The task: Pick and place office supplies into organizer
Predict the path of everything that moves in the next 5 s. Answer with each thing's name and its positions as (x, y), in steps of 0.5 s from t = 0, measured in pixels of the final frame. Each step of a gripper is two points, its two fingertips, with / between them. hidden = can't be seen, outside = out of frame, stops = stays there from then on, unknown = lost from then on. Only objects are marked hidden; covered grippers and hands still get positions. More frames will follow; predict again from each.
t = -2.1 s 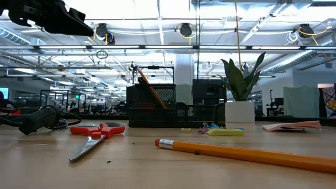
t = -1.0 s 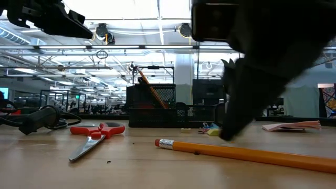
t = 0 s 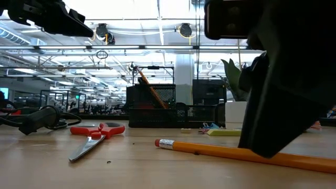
orange pencil: (262, 156) (264, 153) (268, 146) (274, 138) (274, 138) (272, 139) stops
robot's right gripper: outside outside/(272, 183) (264, 177)/(261, 169) (237, 103)/(234, 105) (249, 114)/(249, 116) (267, 157)/(269, 155) (289, 170)/(287, 166) (303, 180)/(300, 175) (289, 174)/(289, 173) (223, 87)/(223, 87) (262, 83)/(262, 84)

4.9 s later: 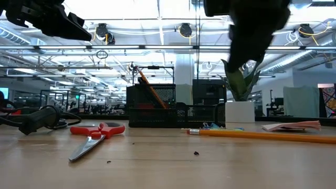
orange pencil: (271, 136) (271, 136) (271, 136) (274, 137) (276, 137) (294, 139) (316, 142) (308, 140) (277, 134) (270, 132) (270, 132)
robot's right gripper: (235, 70)/(235, 70) (298, 137)/(295, 137) (327, 178)/(323, 171) (297, 160)/(294, 157) outside outside outside (322, 131)/(312, 130) (298, 123)/(284, 123) (253, 118)/(242, 116) (269, 142)/(256, 140)

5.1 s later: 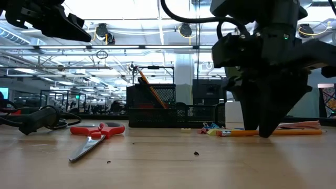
orange pencil: (270, 132) (274, 133) (267, 114) (225, 75) (165, 36) (153, 30) (159, 44) (154, 68) (158, 80) (159, 81) (155, 85)
robot's right gripper: (276, 150)/(263, 148) (283, 161)/(279, 160) (263, 136)/(262, 136) (191, 55)/(191, 55) (150, 16)/(150, 17) (145, 12)/(145, 12) (152, 30)/(152, 31) (147, 57)/(147, 58) (151, 69)/(151, 70) (150, 62)/(151, 63) (149, 76)/(149, 76)

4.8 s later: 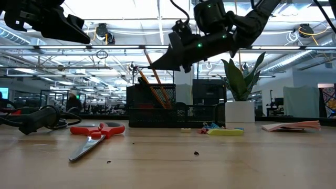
orange pencil: (159, 81) (150, 90) (147, 92) stops
robot's left gripper: (91, 41)/(89, 41) (91, 42)/(89, 41) (91, 42)/(88, 42) (90, 43)/(88, 43) (90, 44)/(88, 43) (92, 40)/(90, 40) (99, 21)/(97, 21) (99, 25)/(98, 24) (102, 15)/(101, 14) (101, 19)/(99, 19) (100, 23)/(98, 22)
robot's right gripper: (151, 67)/(151, 67) (144, 86)/(145, 86) (142, 79)/(145, 81) (152, 38)/(156, 43) (183, 38)/(183, 38) (192, 52)/(192, 52) (177, 48)/(176, 48) (185, 65)/(186, 65) (229, 71)/(229, 73) (269, 89)/(262, 95) (297, 125)/(285, 125)

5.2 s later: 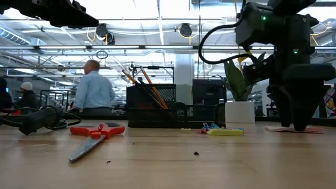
pink sticky note pad: (293, 129) (291, 128) (290, 127) (290, 127) (290, 127) (298, 129) (294, 131) (287, 130) (273, 120) (241, 100) (208, 92)
robot's right gripper: (299, 132)/(288, 129) (288, 117)/(280, 121) (289, 103)/(278, 110) (296, 125)/(289, 133) (305, 132)/(296, 138) (307, 125)/(294, 138) (321, 162)/(296, 152) (311, 161)/(299, 156) (293, 146)/(292, 146) (233, 85)/(232, 85) (202, 91)/(202, 91)

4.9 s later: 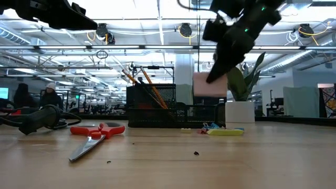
pink sticky note pad: (210, 85) (203, 110) (201, 120) stops
robot's right gripper: (206, 84)/(206, 84) (201, 113)/(201, 114) (199, 109)/(199, 111) (190, 97)/(190, 99) (196, 107)/(196, 107) (200, 127)/(200, 127) (196, 90)/(196, 91) (196, 41)/(193, 49) (225, 95)/(216, 98) (232, 124)/(221, 125) (240, 133)/(230, 132)

